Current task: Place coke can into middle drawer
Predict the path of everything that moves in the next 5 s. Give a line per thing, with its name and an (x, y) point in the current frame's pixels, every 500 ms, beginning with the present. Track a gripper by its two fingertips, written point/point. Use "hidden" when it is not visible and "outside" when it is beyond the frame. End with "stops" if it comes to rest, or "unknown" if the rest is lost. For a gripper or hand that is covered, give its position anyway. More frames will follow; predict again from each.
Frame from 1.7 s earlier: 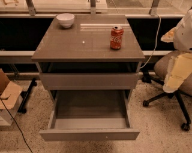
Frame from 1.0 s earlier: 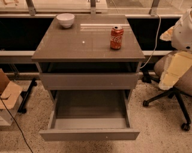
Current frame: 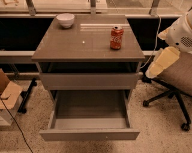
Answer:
robot gripper with yellow fingers: (149, 75)/(158, 36) (146, 69)/(158, 34) (144, 65)/(156, 33) (141, 63)/(153, 33) (136, 61)/(147, 35) (133, 60)/(146, 36) (127, 58)/(141, 35) (120, 56)/(135, 35) (116, 53)/(131, 33) (114, 50)/(127, 31) (111, 48)/(124, 29)

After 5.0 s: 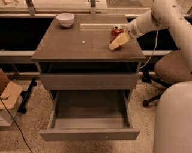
red coke can: (117, 38) (116, 37) (115, 37) (117, 36) (122, 42) (128, 51) (128, 62) (126, 72) (121, 79) (121, 84) (120, 88)
robot gripper with yellow fingers: (111, 48)/(124, 29) (111, 44)/(120, 30) (110, 40)/(116, 32) (112, 39)/(118, 31) (118, 45)/(123, 36) (123, 54)/(128, 44) (124, 66)/(128, 55) (122, 77)/(126, 65) (118, 85)/(122, 73) (117, 89)/(121, 77) (116, 93)/(120, 82)

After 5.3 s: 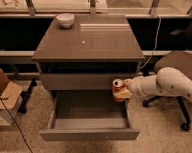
red coke can: (119, 90) (118, 95) (118, 100) (117, 103) (115, 107) (114, 109) (112, 110) (109, 111) (106, 111) (104, 111) (103, 111)
robot gripper with yellow fingers: (115, 95)/(119, 84) (114, 99)/(118, 88) (114, 105)/(118, 94) (113, 108)/(117, 98) (112, 111)/(115, 102) (110, 113)/(114, 104) (109, 114)/(112, 105) (106, 115)/(109, 106) (103, 115)/(106, 106) (101, 116)/(104, 107) (100, 115)/(104, 107)

